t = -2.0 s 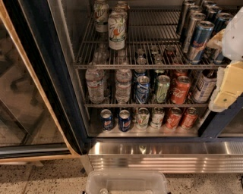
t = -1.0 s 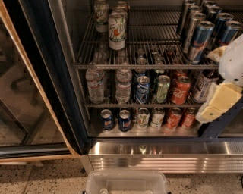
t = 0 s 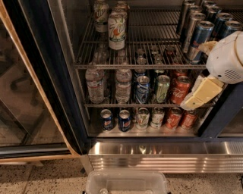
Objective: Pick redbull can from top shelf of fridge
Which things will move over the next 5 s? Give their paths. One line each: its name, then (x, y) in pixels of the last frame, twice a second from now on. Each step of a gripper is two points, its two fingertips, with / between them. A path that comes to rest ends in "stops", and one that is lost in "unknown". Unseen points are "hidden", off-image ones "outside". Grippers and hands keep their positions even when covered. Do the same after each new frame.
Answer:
robot gripper with yellow fingers: (182, 106)/(199, 47) (174, 109)/(199, 55) (168, 110)/(204, 60) (169, 102)/(214, 57) (169, 100)/(218, 56) (166, 92)/(219, 52) (165, 80)/(224, 44) (166, 79)/(225, 46) (166, 77)/(226, 48) (167, 72)/(228, 48) (168, 68)/(226, 46)

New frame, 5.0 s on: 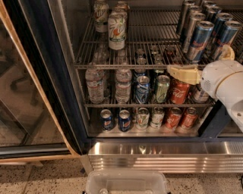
robot gripper with yellow fingers: (168, 68)/(226, 46) (167, 65)/(218, 44) (168, 63)/(217, 44) (170, 62)/(220, 43) (172, 60)/(219, 43) (174, 59)/(217, 43) (177, 57)/(213, 44) (177, 57)/(212, 44) (177, 56)/(211, 44) (178, 55)/(209, 44) (179, 53)/(209, 43)

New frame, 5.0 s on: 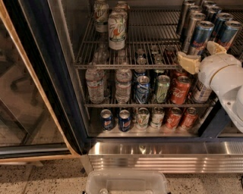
robot gripper with yellow fingers: (179, 53)/(209, 43) (180, 51)/(210, 41) (181, 49)/(210, 39) (181, 49)/(210, 39) (182, 48)/(211, 39) (183, 48)/(211, 39) (183, 47)/(211, 39) (184, 46)/(212, 39) (186, 46)/(213, 39) (187, 46)/(214, 39) (190, 45)/(214, 40)

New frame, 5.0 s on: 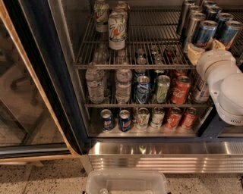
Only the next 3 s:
blue and silver Red Bull can: (202, 41) (202, 41) (203, 41) (204, 40) (204, 39) (207, 39) (209, 39)
robot gripper with yellow fingers: (190, 45)/(214, 40) (190, 45)/(213, 40) (190, 44)/(214, 41) (190, 44)/(216, 40) (188, 43)/(216, 40) (190, 43)/(219, 41) (191, 44)/(222, 42)

